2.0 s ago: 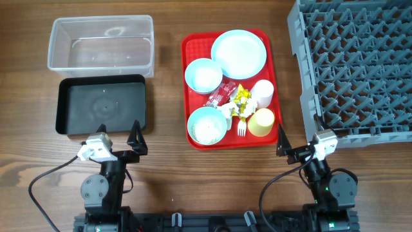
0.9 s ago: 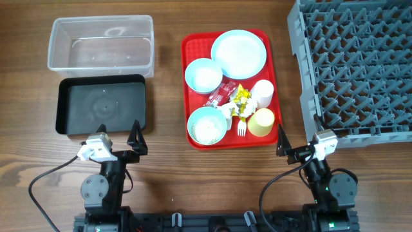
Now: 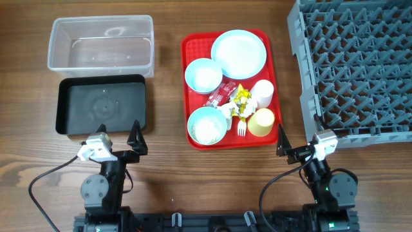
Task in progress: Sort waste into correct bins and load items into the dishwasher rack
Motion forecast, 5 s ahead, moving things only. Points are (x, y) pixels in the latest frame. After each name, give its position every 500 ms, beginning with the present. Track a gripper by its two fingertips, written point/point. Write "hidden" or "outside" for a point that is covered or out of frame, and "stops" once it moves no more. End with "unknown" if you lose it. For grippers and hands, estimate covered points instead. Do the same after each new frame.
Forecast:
crumpled white tissue: (227, 110) (227, 110) (227, 110) (227, 110) (227, 110) hidden hidden hidden hidden hidden (124, 64)
robot's left gripper: (105, 125)/(136, 121) (106, 120)/(138, 120) (97, 96)/(134, 96) (120, 74)/(152, 74) (203, 101)/(230, 114) (218, 92)/(242, 110) (218, 98)/(233, 109) (223, 106)/(225, 108) (231, 91)/(231, 91) (170, 51)/(170, 51) (93, 28)/(125, 24)
robot's right gripper: (279, 124)/(313, 115) (283, 121)/(319, 112) (277, 87)/(313, 67) (266, 64)/(296, 54) (291, 67)/(324, 67) (293, 72)/(326, 72) stops

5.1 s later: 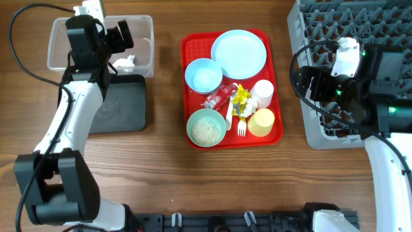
crumpled white tissue: (248, 108) (248, 108) (248, 108) (249, 107) (249, 108) (245, 114) (241, 120) (239, 123) hidden hidden hidden
yellow wrapper: (241, 101) (241, 101) (241, 101) (241, 101) (231, 98) (182, 83) (134, 68) (104, 59) stops
robot's left gripper: (93, 28)/(126, 24) (208, 66)/(235, 81) (225, 98)/(240, 109) (234, 97)/(239, 101) (237, 96)/(237, 96) (180, 47)/(180, 47) (107, 28)/(138, 28) (213, 73)/(236, 90) (233, 110)/(248, 127) (241, 119)/(241, 119) (143, 32)/(149, 33)
robot's right gripper: (292, 74)/(325, 76) (293, 75)/(325, 77) (294, 78)/(327, 81) (294, 79)/(327, 81) (294, 80)/(327, 83) (293, 82)/(326, 85) stops

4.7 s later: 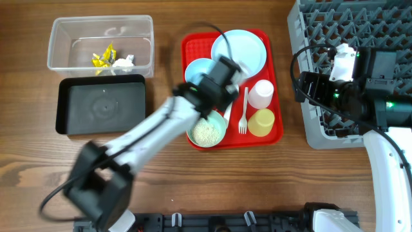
robot's left gripper: (227, 88)/(227, 88) (110, 45)/(140, 47) (203, 70)/(224, 86) (210, 88)/(228, 104) (209, 88)/(228, 104) (224, 92)/(238, 109) (224, 96)/(235, 109) (231, 99)/(231, 100) (232, 97)/(232, 97) (231, 98)/(231, 98) (214, 38)/(214, 38)

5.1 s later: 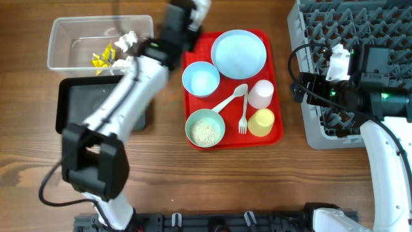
green bowl: (205, 128) (205, 128) (205, 128) (205, 128) (205, 125) (205, 120) (180, 107) (129, 89) (126, 91) (123, 92) (119, 90)
white rice: (205, 133) (205, 133) (205, 133) (205, 133) (205, 131) (205, 126) (179, 113) (127, 96) (122, 103) (118, 110) (115, 113)
robot's left gripper: (186, 22)/(186, 22) (120, 15)/(150, 23) (204, 92)/(228, 109) (222, 124)/(235, 139) (223, 131)/(223, 131) (219, 133)/(219, 133) (202, 101)/(202, 101) (133, 79)/(133, 79) (115, 87)/(115, 87) (119, 85)/(119, 85) (106, 79)/(106, 79)

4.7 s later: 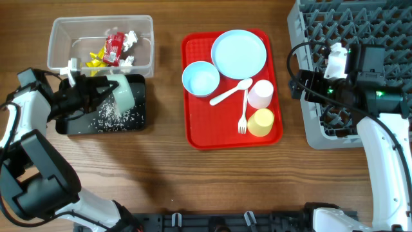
green bowl: (122, 93) (117, 88) (114, 84) (135, 88) (197, 106) (204, 113) stops
yellow cup: (261, 122) (261, 122) (261, 122) (261, 122) (261, 122) (261, 122) (261, 122) (261, 122) (261, 125) (262, 128) (286, 103)
robot's left gripper: (118, 84)/(118, 83) (104, 76)/(104, 76) (103, 76)/(103, 76) (126, 76)/(126, 76) (219, 120)/(219, 121) (207, 116)/(229, 133) (131, 86)/(164, 79) (138, 108)/(167, 99) stops
robot's right gripper: (290, 82)/(321, 88) (290, 82)/(321, 88) (289, 83)/(320, 88) (289, 83)/(320, 88) (288, 83)/(319, 89) (287, 83)/(317, 88) (252, 88)/(281, 86) (250, 116)/(279, 116) (255, 118)/(275, 118) (256, 121)/(274, 121) (276, 89)/(296, 90)

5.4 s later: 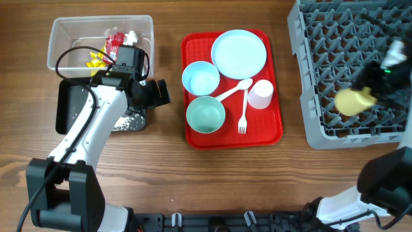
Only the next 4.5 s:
yellow cup: (354, 101) (398, 106) (395, 111) (386, 122) stops
pale pink cup: (261, 94) (261, 94) (261, 94) (261, 94) (261, 94) (261, 94) (261, 95) (274, 97) (330, 96) (386, 94)
robot's right gripper: (353, 88)/(372, 99) (406, 92)/outside (401, 97)/outside (393, 93)/outside (274, 53)/(307, 56) (253, 82)/(281, 83) (251, 94)/(274, 95) (256, 99)/(275, 100) (292, 83)/(314, 87) (398, 84)/outside

